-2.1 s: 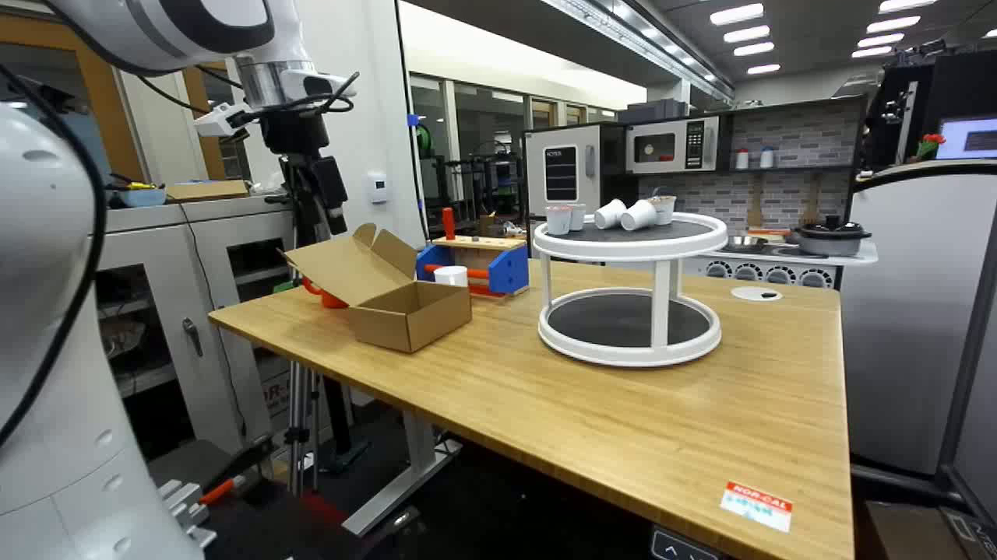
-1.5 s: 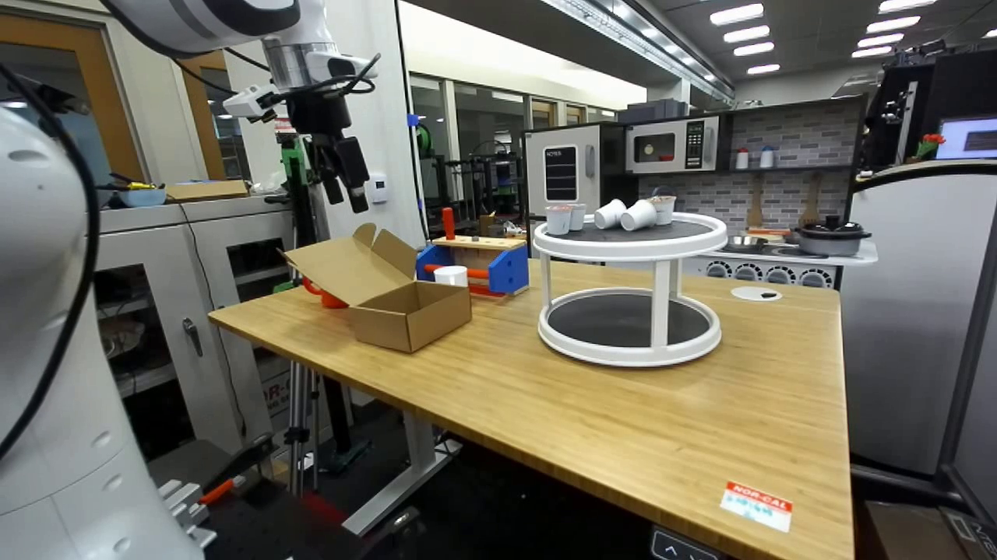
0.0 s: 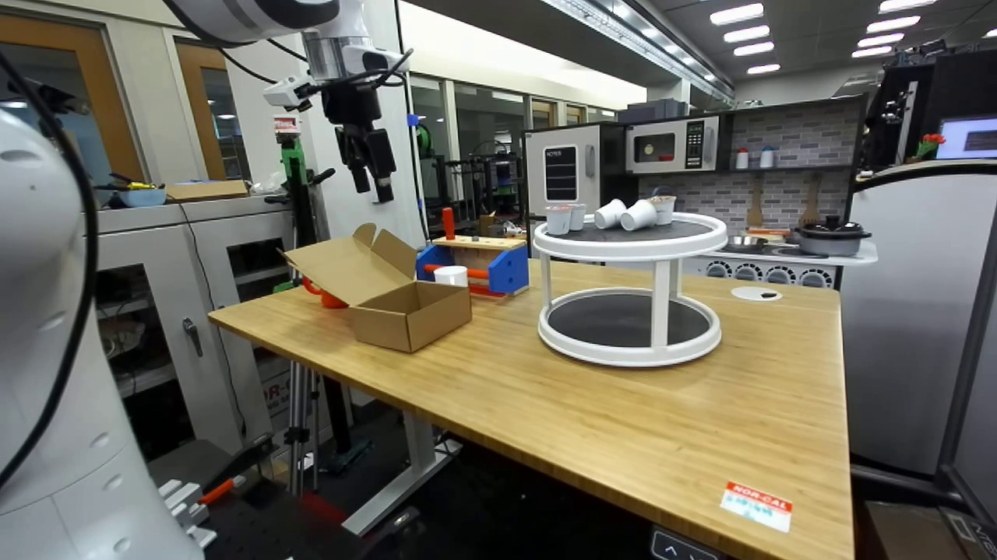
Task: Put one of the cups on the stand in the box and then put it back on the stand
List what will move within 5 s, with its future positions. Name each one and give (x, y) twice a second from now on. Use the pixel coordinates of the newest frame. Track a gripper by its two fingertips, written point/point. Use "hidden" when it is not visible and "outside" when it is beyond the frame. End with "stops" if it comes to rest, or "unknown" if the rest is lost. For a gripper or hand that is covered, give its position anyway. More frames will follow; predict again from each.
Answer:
gripper: (388, 200)/(365, 192) (475, 171)/(455, 170) (520, 170)/(505, 172) (525, 178)/(511, 179) (525, 178)/(512, 179) (542, 180)/(528, 185) (526, 180)/(509, 187) (523, 168)/(503, 177) (545, 167)/(526, 171) (553, 184)/(536, 186) (557, 195)/(540, 197)

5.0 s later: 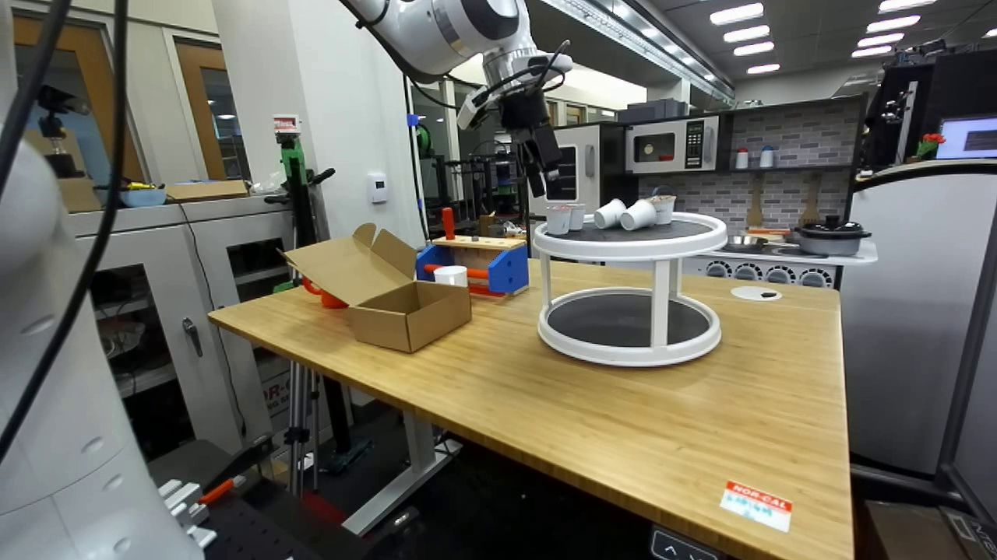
small white coffee pod cup with red lid: (558, 219) (558, 219) (558, 219) (559, 219) (564, 218) (565, 218) (567, 206) (553, 186) (518, 170) (466, 175) (443, 192)
gripper: (557, 195)/(540, 197) (564, 199)/(547, 200) (565, 208)/(548, 209) (570, 209)/(553, 210) (567, 215)/(558, 215) (566, 216)/(559, 216) (568, 211)/(561, 211) (561, 177)/(553, 179) (521, 164)/(511, 167) (468, 172)/(457, 173) (450, 186)/(437, 187)

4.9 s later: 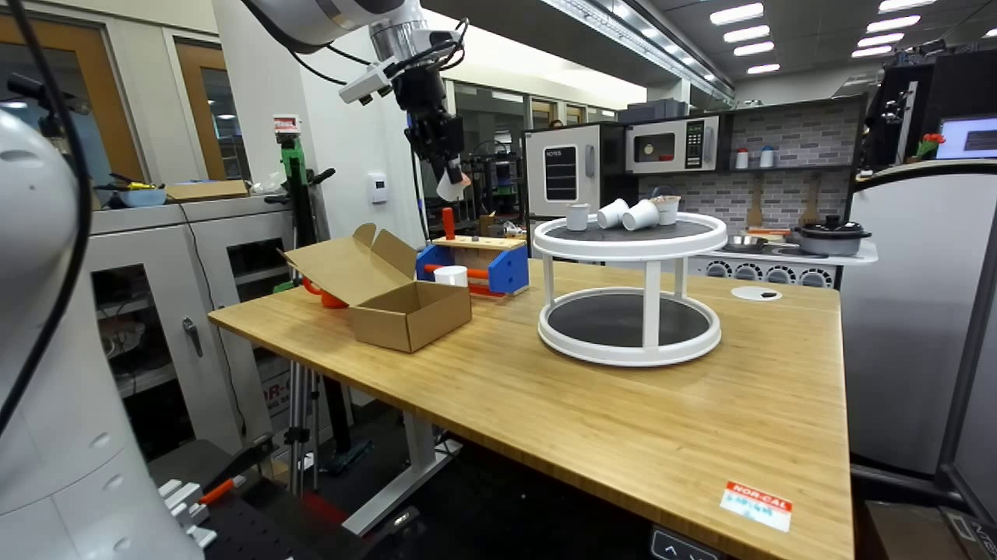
small white coffee pod cup with red lid: (453, 185) (416, 211) (411, 233) (419, 249) (404, 263) (400, 274) (405, 288) (417, 292) (413, 303) (400, 306) hidden
gripper: (457, 182)/(445, 183) (422, 209)/(408, 209) (419, 232)/(405, 232) (429, 245)/(416, 248) (406, 257)/(394, 260) (404, 269)/(392, 271) (404, 285)/(393, 287) (423, 288)/(414, 290) (414, 300)/(405, 303) (401, 301)/(392, 304) (403, 297)/(389, 302)

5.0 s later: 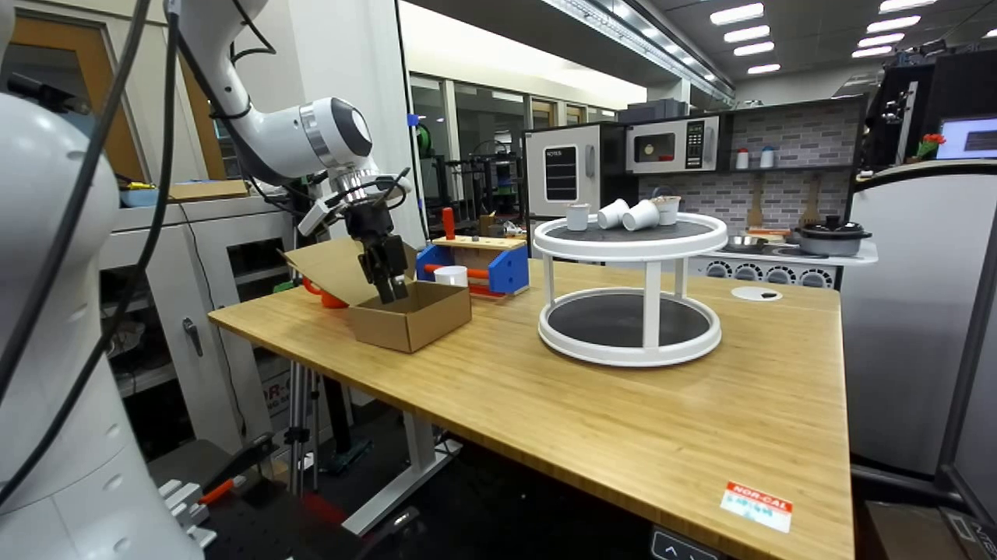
gripper: (403, 297)/(389, 302) (403, 297)/(389, 302) (403, 297)/(389, 302) (403, 289)/(383, 296) (402, 277)/(382, 284) (402, 263)/(383, 270) (401, 263)/(382, 270) (399, 270)/(379, 275) (425, 304)/(405, 311) stops

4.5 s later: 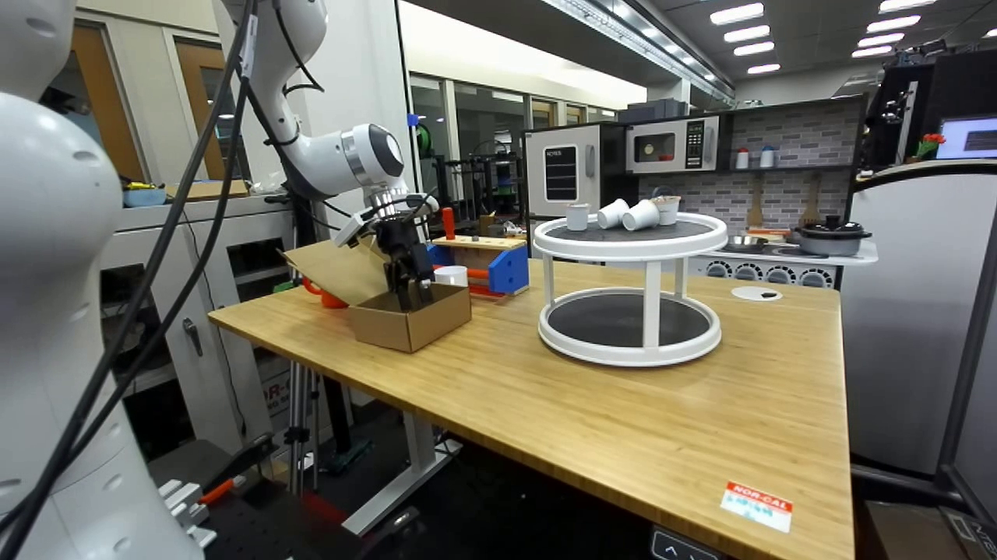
gripper: (427, 302)/(407, 309) (425, 299)/(405, 308) (410, 301)/(389, 311) (409, 303)/(387, 314) (412, 306)/(390, 317) (409, 310)/(385, 320) (411, 310)/(386, 320) (414, 309)/(384, 314) stops

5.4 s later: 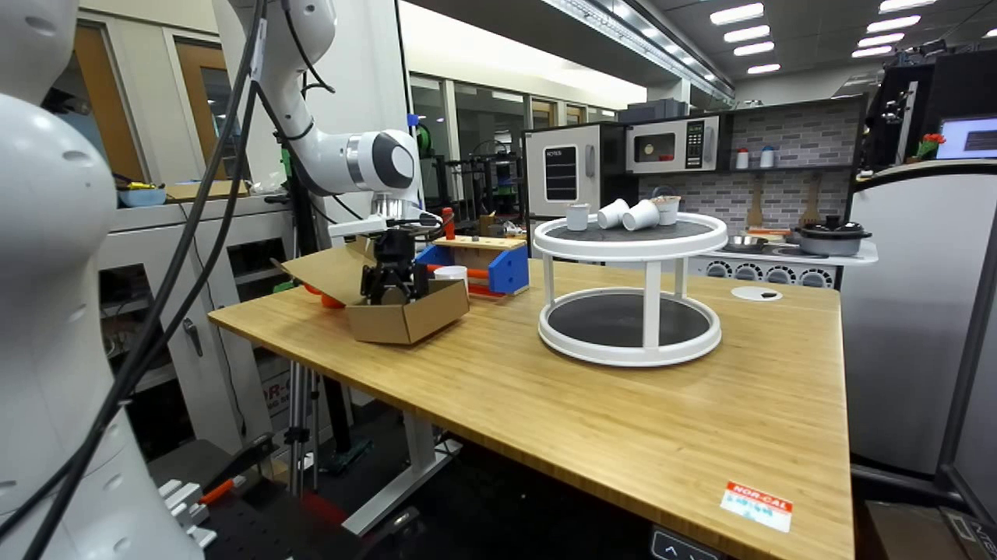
small white coffee pod cup with red lid: hidden hidden hidden hidden hidden (434, 274) (473, 235) (491, 225) (509, 214) stops
gripper: (411, 320)/(377, 319) (404, 327)/(384, 326) (405, 327)/(388, 327) (418, 318)/(401, 318) (424, 314)/(406, 316) (426, 272)/(408, 278) (485, 231)/(470, 243) (530, 185)/(521, 198) (538, 170)/(537, 185) (506, 228)/(506, 241) (506, 225)/(506, 238)

